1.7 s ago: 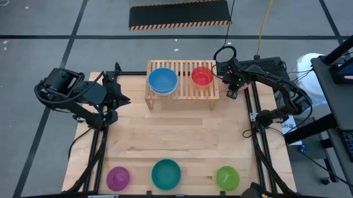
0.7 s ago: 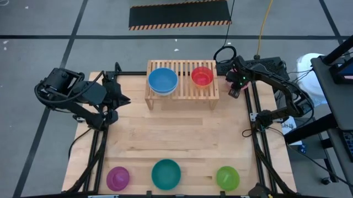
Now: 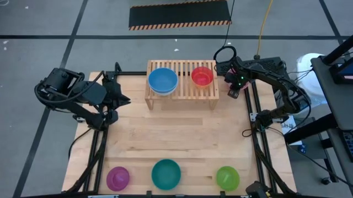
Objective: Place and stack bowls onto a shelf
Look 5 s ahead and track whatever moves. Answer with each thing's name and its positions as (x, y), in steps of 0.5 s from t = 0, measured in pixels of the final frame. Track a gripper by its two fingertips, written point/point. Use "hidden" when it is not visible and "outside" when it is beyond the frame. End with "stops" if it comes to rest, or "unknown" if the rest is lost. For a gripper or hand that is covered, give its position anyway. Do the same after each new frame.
robot's right gripper: (231, 89)/(232, 87) (232, 85)/(232, 84) (233, 87)/(233, 87) (234, 86)/(234, 85) (234, 87)/(234, 85) (234, 89)/(234, 86) (233, 87)/(233, 84) (233, 85)/(234, 83) (233, 85)/(234, 84) (234, 86)/(234, 86) (240, 84)/(240, 84)

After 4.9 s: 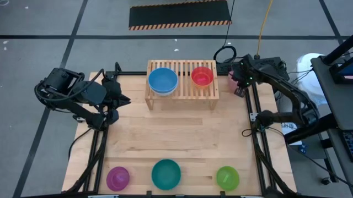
pink bowl: (239, 82) (235, 92) (234, 99) (237, 99) (237, 99) (237, 99) (237, 98) (238, 96) (239, 94) (239, 92) (239, 90)
robot's right gripper: (238, 83)/(238, 83) (240, 88)/(240, 88) (243, 95)/(243, 95) (243, 104)/(243, 102) (244, 111)/(244, 108) (240, 110)/(239, 107) (236, 112)/(236, 109) (238, 108)/(237, 105) (237, 104)/(237, 101) (236, 102)/(236, 99) (234, 103)/(234, 103)

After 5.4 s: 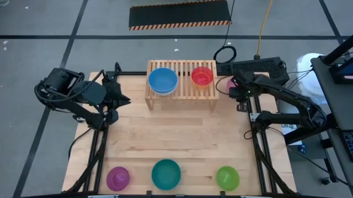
pink bowl: (238, 89) (245, 72) (236, 64) (208, 62) (186, 71) (186, 86) (188, 103) (188, 112) (189, 122) (190, 132) (190, 134)
robot's left gripper: (131, 100)/(131, 103) (131, 100)/(131, 103) (131, 101)/(131, 103) (131, 101)/(131, 104) (131, 101)/(131, 104) (138, 101)/(138, 104) (147, 105)/(146, 108) (155, 116)/(154, 119) (165, 125)/(164, 127) (171, 128)/(169, 129) (173, 131)/(170, 133)
robot's right gripper: (236, 99)/(236, 99) (246, 86)/(246, 86) (234, 79)/(234, 79) (209, 77)/(209, 77) (191, 87)/(191, 87) (193, 102)/(193, 102) (196, 117)/(196, 117) (199, 126)/(199, 126) (202, 131)/(202, 131) (205, 140)/(205, 140) (205, 141)/(205, 141)

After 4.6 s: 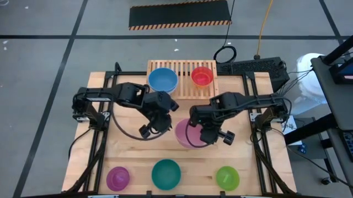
pink bowl: (190, 134) (190, 134) (190, 134) (190, 136) (190, 138) (189, 140) (189, 140) (191, 141) (193, 141) stops
robot's left gripper: (172, 128)/(170, 130) (173, 131)/(171, 133) (174, 133)/(172, 134) (176, 134)/(174, 135) stops
robot's right gripper: (206, 141)/(206, 141) (205, 141)/(205, 141) (205, 141)/(205, 141) (207, 142)/(207, 142) (207, 144)/(207, 144) (207, 144)/(207, 144) (207, 143)/(207, 143) (208, 144)/(208, 144) (210, 143)/(210, 143) stops

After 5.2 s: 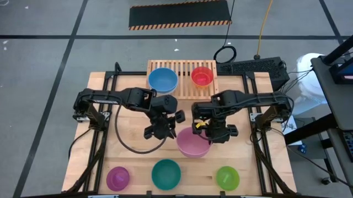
pink bowl: (193, 142) (194, 142) (194, 143) (193, 142) (192, 142) (193, 144) (192, 140) (191, 136) (191, 130) (189, 121) (189, 113)
robot's left gripper: (176, 137)/(174, 138) (176, 139)/(174, 140) (176, 140)/(173, 141) (177, 138)/(175, 139) (177, 138)/(174, 139) (175, 140)/(173, 141) (175, 139)/(173, 141) (176, 139)/(173, 141) (176, 136)/(174, 137) (174, 126)/(173, 128) (174, 118)/(174, 120)
robot's right gripper: (210, 143)/(210, 143) (210, 143)/(210, 143) (210, 143)/(210, 143) (210, 143)/(210, 143) (209, 143)/(209, 143) (210, 144)/(210, 144) (209, 143)/(209, 143) (209, 141)/(209, 141) (205, 133)/(205, 133) (204, 128)/(204, 128) (201, 120)/(201, 120)

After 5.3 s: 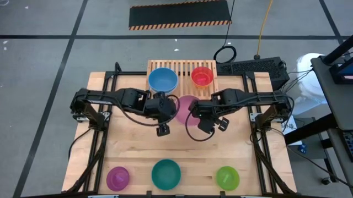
pink bowl: (189, 111) (189, 103) (189, 103) (188, 104) (188, 104) (188, 103) (188, 101) (186, 95) (182, 85) (178, 67) (178, 63)
robot's left gripper: (173, 115)/(173, 117) (172, 109)/(174, 110) (176, 109)/(177, 109) (180, 112)/(182, 113) (173, 112)/(175, 113) (173, 109)/(175, 109) (174, 108)/(176, 108) (171, 104)/(173, 104) (153, 98)/(155, 99) (142, 95)/(144, 96) (138, 91)/(140, 92)
robot's right gripper: (201, 119)/(201, 119) (200, 113)/(200, 113) (200, 113)/(200, 113) (200, 114)/(200, 114) (200, 114)/(200, 114) (200, 114)/(200, 114) (198, 114)/(198, 114) (195, 109)/(195, 109) (189, 100)/(189, 100) (183, 82)/(183, 82) (178, 80)/(178, 80)

